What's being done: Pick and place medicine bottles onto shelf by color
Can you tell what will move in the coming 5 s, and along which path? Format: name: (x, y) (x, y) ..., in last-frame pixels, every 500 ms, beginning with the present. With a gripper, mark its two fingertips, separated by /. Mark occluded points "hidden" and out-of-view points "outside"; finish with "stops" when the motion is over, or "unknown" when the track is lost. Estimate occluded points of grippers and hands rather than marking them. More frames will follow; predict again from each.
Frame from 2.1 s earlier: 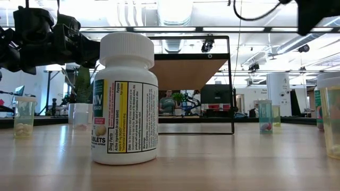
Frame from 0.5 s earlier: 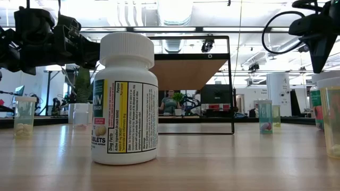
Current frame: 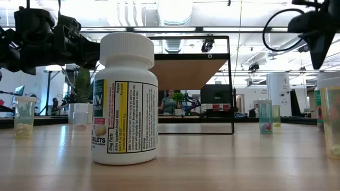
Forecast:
white bottle with green label: (327, 102) (327, 102) (294, 79) (261, 55) (208, 55) (192, 61) stops
robot's left gripper: (114, 48)/(114, 48) (114, 48)/(114, 48) (114, 48)/(114, 48) (114, 48)/(114, 48) (114, 48)/(114, 48) (114, 48)/(114, 48) (114, 48)/(114, 48) (114, 48)/(114, 48) (114, 48)/(114, 48) (121, 61)/(121, 61) (128, 62)/(128, 62)
robot's right gripper: (320, 70)/outside (320, 80)/outside (320, 81)/outside (263, 39)/(275, 41) (200, 37)/(205, 41) (190, 48)/(194, 51) (190, 47)/(193, 51) (195, 33)/(198, 38) (200, 18)/(199, 20) (221, 25)/(221, 25) (241, 31)/(241, 31)

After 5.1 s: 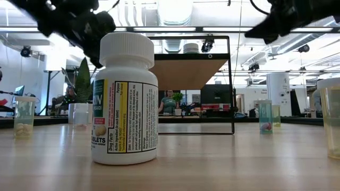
clear pill vial: (81, 117) (81, 117) (81, 117) (79, 119) (76, 122) (74, 121) (71, 121) hidden hidden hidden hidden
robot's left gripper: (123, 62)/(123, 62) (89, 67)/(89, 65) (84, 91)/(85, 88) (82, 106)/(83, 105) (81, 105)/(87, 102) (68, 115)/(82, 115) (76, 125)/(86, 125) (101, 97)/(106, 97) (148, 46)/(152, 43) (158, 63)/(162, 61) (162, 68)/(165, 66)
robot's right gripper: (245, 35)/(245, 35) (251, 37)/(251, 37) (251, 35)/(251, 35) (251, 35)/(251, 35) (251, 35)/(251, 35) (251, 38)/(251, 38) (250, 41)/(250, 41) stops

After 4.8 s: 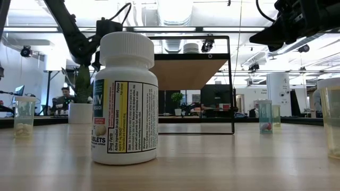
robot's left gripper: (161, 67)/(164, 65) (161, 71)/(165, 69) (159, 67)/(163, 65) (153, 55)/(157, 53) (138, 54)/(139, 52) (131, 58)/(131, 57) (130, 58)/(131, 57) (131, 58)/(131, 57) (129, 61)/(130, 60) stops
robot's right gripper: (249, 40)/(249, 40) (249, 40)/(249, 40) (249, 40)/(249, 40) (248, 43)/(248, 44) (251, 51)/(250, 57) (268, 60)/(263, 72) outside outside outside outside outside

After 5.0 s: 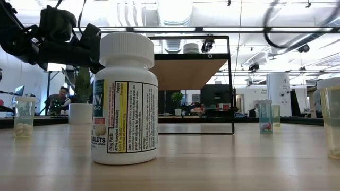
robot's right gripper: outside (264, 33)/(267, 36) (218, 56)/(220, 57) (205, 62)/(207, 64) (202, 67)/(203, 69) (195, 68)/(196, 70) (199, 69)/(201, 70) (198, 68)/(200, 70) (195, 62)/(197, 64) (206, 33)/(206, 33) (234, 32)/(234, 33)

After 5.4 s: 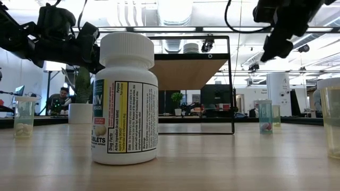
teal pill vial: (265, 117) (265, 117) (265, 117) (265, 108) (253, 50) (220, 10) (175, 23) hidden hidden hidden hidden
robot's right gripper: (267, 49)/(262, 60) (273, 91)/(265, 98) (268, 107)/(262, 109) (266, 101)/(263, 103) (256, 39)/(252, 44) outside/(220, 3) (177, 13)/(177, 18) (165, 57)/(170, 59) (161, 57)/(168, 59) (159, 55)/(166, 57) (152, 44)/(162, 48)

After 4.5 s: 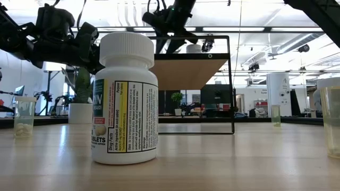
robot's left gripper: (125, 62)/(125, 61) (125, 63)/(125, 62) (125, 63)/(125, 62) (123, 67)/(123, 66) (120, 78)/(120, 77) (116, 66)/(119, 65) (109, 91)/(117, 92) (109, 101)/(117, 103) (109, 105)/(114, 105) (111, 100)/(114, 100) (115, 88)/(118, 88)
robot's right gripper: (159, 55)/(166, 57) (152, 44)/(162, 48) (165, 42)/(166, 42) (162, 48)/(162, 48) (212, 33)/(212, 33) (234, 42)/(234, 42) (235, 44)/(235, 44) (235, 44)/(235, 44) (236, 45)/(236, 45) stops

